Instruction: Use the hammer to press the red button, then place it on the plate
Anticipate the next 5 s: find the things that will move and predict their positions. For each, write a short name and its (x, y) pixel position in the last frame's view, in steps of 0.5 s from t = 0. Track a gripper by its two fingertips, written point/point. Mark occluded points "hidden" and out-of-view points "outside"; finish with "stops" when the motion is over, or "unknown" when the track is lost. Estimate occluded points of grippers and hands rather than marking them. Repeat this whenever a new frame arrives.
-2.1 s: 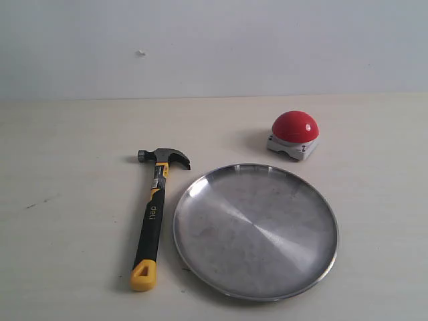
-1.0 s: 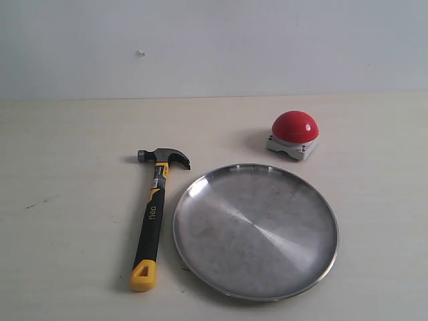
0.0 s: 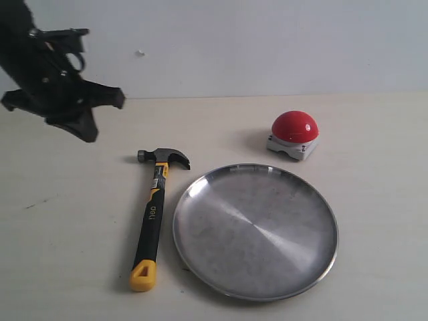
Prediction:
black and yellow claw hammer: (154, 214) (154, 214) (154, 214) (150, 213) (138, 206) (146, 176) (137, 144) (127, 132) stops
robot's left gripper: (92, 137)/(92, 137) (138, 152)/(157, 154) (141, 174)/(168, 177) (145, 181)/(168, 183) (147, 181)/(163, 183) (160, 134)/(176, 135) (136, 77)/(156, 75) (109, 81)/(129, 76) stops

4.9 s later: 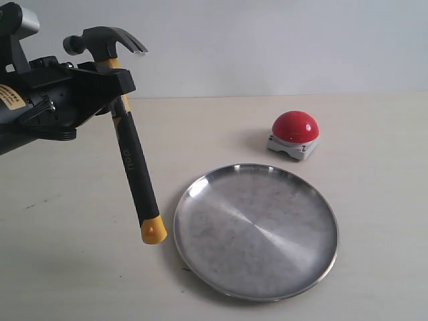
black and yellow claw hammer: (127, 130) (127, 131) (130, 132) (133, 140) (137, 136) (150, 138) (155, 139) (158, 136) (205, 108) (276, 66) (346, 23)
robot's left gripper: (109, 81)/(129, 76) (109, 81)/(129, 77) (114, 81)/(134, 76) (118, 94)/(139, 89) (121, 80)/(141, 73) (129, 86)/(148, 77) (139, 87)/(159, 79) (139, 87)/(159, 79) (134, 84)/(166, 74) (119, 89)/(155, 92) (69, 154)/(80, 157)
robot's right gripper: outside (279, 115)/(291, 120) (186, 182)/(220, 159) (143, 191)/(174, 172) (136, 181)/(167, 162) (137, 180)/(167, 161) (140, 183)/(166, 169) (148, 179)/(159, 172) (150, 181)/(162, 176) (230, 103)/(247, 100) (324, 42)/(345, 38)

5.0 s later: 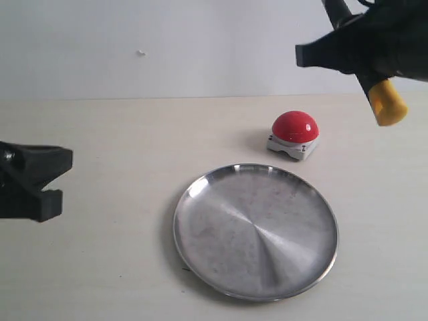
black and yellow claw hammer: (346, 23) (344, 103) (337, 125) (327, 109) (317, 117) (306, 131) (288, 146) (271, 160) (260, 182) (234, 189) (235, 219)
robot's left gripper: (69, 154)/(80, 157) (29, 189)/(30, 189) stops
robot's right gripper: (324, 42)/(345, 38) (329, 132)/(348, 128) (319, 149)/(337, 147) (312, 133)/(330, 130) (307, 127)/(325, 125) (292, 106)/(310, 105) (278, 111)/(295, 106) (267, 172)/(285, 164) (246, 197)/(261, 193) (216, 194)/(228, 196) (219, 227)/(231, 230)

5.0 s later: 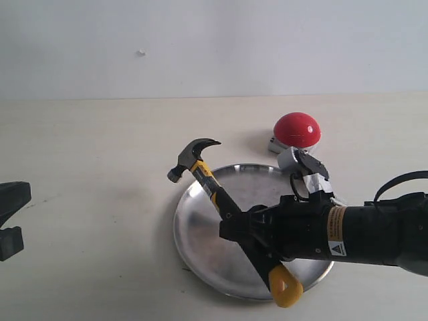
black and yellow claw hammer: (235, 219) (236, 227) (269, 230) (269, 235) (269, 236) (270, 236) (269, 238) (261, 242) (255, 246) stops
robot's right gripper: (219, 227)/(231, 230) (221, 236)/(233, 236) (252, 238)/(265, 238) (252, 239)/(265, 239) (253, 242)/(266, 243) (254, 243)/(267, 243) (255, 248)/(268, 248) (253, 248)/(265, 248) (255, 230)/(276, 231) (290, 152)/(313, 152) (394, 123)/(395, 123)

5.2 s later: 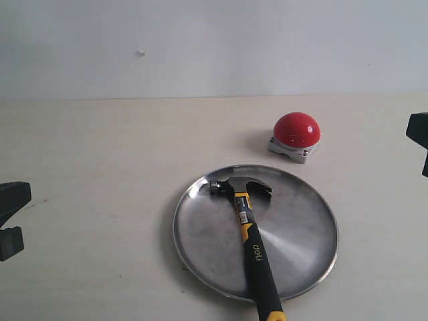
robot's left gripper: (29, 190)/(30, 190) (29, 190)/(30, 190) (29, 190)/(30, 190) (29, 192)/(30, 192) (30, 192)/(30, 192) (30, 192)/(30, 192) (30, 192)/(30, 192) (26, 191)/(27, 191) outside outside outside
robot's right gripper: (407, 123)/(407, 123) (408, 124)/(408, 124) outside outside outside outside stops

